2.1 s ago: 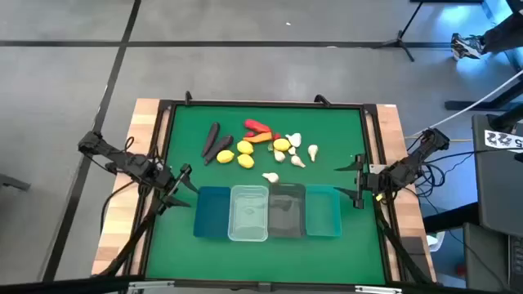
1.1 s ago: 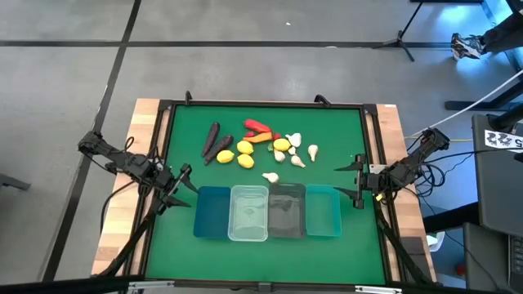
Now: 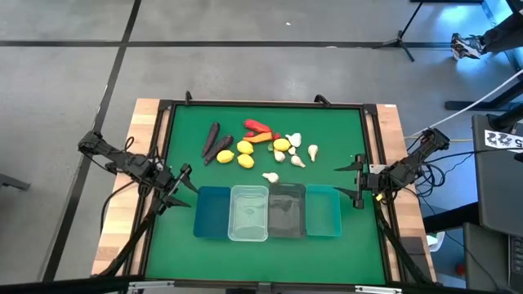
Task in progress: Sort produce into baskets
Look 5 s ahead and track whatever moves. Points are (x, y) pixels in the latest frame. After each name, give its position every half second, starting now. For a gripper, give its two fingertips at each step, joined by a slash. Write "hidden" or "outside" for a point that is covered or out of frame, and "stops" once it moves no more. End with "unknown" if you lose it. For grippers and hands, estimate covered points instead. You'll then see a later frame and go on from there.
robot's left gripper: (199, 195)/(191, 207) (199, 195)/(191, 207) (199, 195)/(191, 207) (199, 194)/(191, 206) (199, 193)/(190, 205) (196, 175)/(191, 189) (186, 167)/(180, 182) (186, 164)/(178, 178) (183, 135)/(179, 145) (190, 140)/(185, 154) (218, 130)/(222, 141)
robot's right gripper: (333, 188)/(334, 171) (333, 188)/(334, 171) (333, 188)/(334, 171) (333, 188)/(334, 171) (337, 189)/(334, 174) (338, 168)/(338, 158) (351, 149)/(354, 137) (351, 145)/(356, 134) (370, 116)/(381, 108) (356, 154)/(360, 132) (331, 154)/(338, 141)

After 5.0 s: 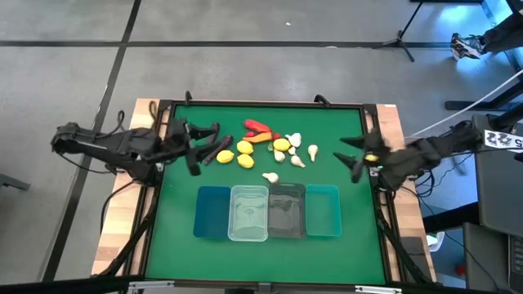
white garlic bulb: (313, 152) (313, 152) (313, 152) (313, 152) (311, 152) (309, 151) (309, 151) hidden (292, 149) (276, 165) (260, 180)
robot's right gripper: (331, 154)/(338, 141) (326, 145)/(338, 138) (312, 144)/(324, 137) (310, 156)/(320, 151) (307, 156)/(318, 152) (310, 156)/(318, 153) (312, 154)/(315, 153) (312, 152)/(313, 151) (301, 149)/(301, 148) (288, 181)/(288, 179) (262, 190)/(262, 188)

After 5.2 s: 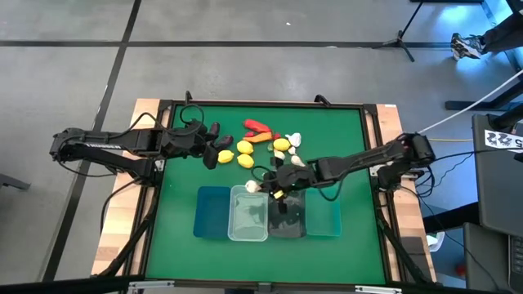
white garlic bulb: (253, 186) (252, 192) (252, 197) stops
robot's right gripper: (258, 191)/(258, 189) (256, 196)/(256, 194) (257, 198)/(257, 191) (261, 170)/(263, 161) (291, 158)/(293, 150) (300, 156)/(304, 149) (297, 161)/(305, 149) (295, 165)/(302, 153) (297, 165)/(302, 157) (299, 161)/(300, 160) (300, 159)/(301, 157)

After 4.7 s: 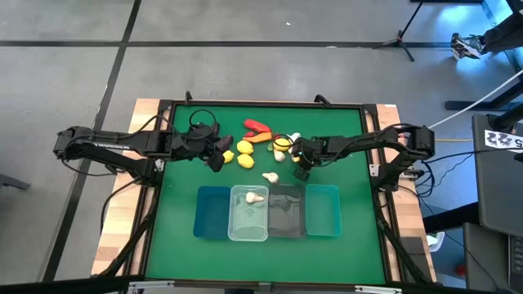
white garlic bulb: (297, 159) (295, 152) (288, 150) (277, 164) (270, 179) (260, 188) (255, 193) (253, 198) (250, 202) (246, 205) (246, 208)
robot's right gripper: (300, 161)/(301, 159) (299, 156)/(300, 154) (286, 154)/(287, 151) (276, 169)/(276, 166) (270, 182)/(270, 179) (259, 191)/(259, 188) (253, 200)/(253, 197) (254, 202)/(254, 199) (252, 206)/(251, 203) (249, 207)/(249, 204) (250, 210)/(249, 207)

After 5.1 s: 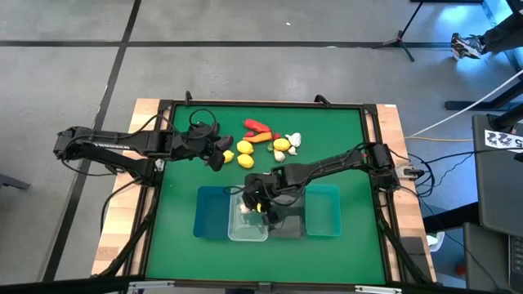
white garlic bulb: (246, 208) (246, 210) (245, 211) (245, 214) (245, 217) (245, 219) stops
robot's right gripper: (250, 210)/(249, 207) (250, 211)/(248, 208) (249, 214)/(247, 212) (250, 215)/(249, 212) (250, 217)/(248, 215) (251, 218)/(249, 216) (251, 218)/(248, 213) (259, 195)/(256, 190) (277, 162)/(276, 156) (275, 168)/(274, 163) (273, 174)/(271, 161)

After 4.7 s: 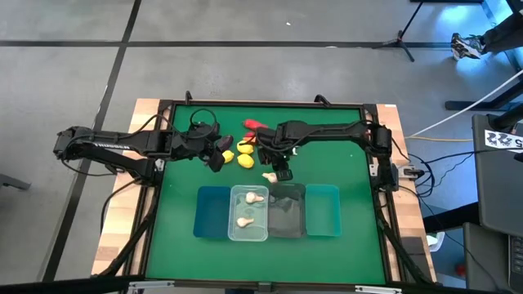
robot's left gripper: (222, 138)/(229, 147) (218, 130)/(226, 139) (195, 124)/(202, 132) (188, 127)/(193, 134) stops
robot's right gripper: (275, 171)/(273, 165) (269, 174)/(268, 160) (264, 177)/(263, 162) (267, 181)/(266, 167) (270, 184)/(269, 171) stops

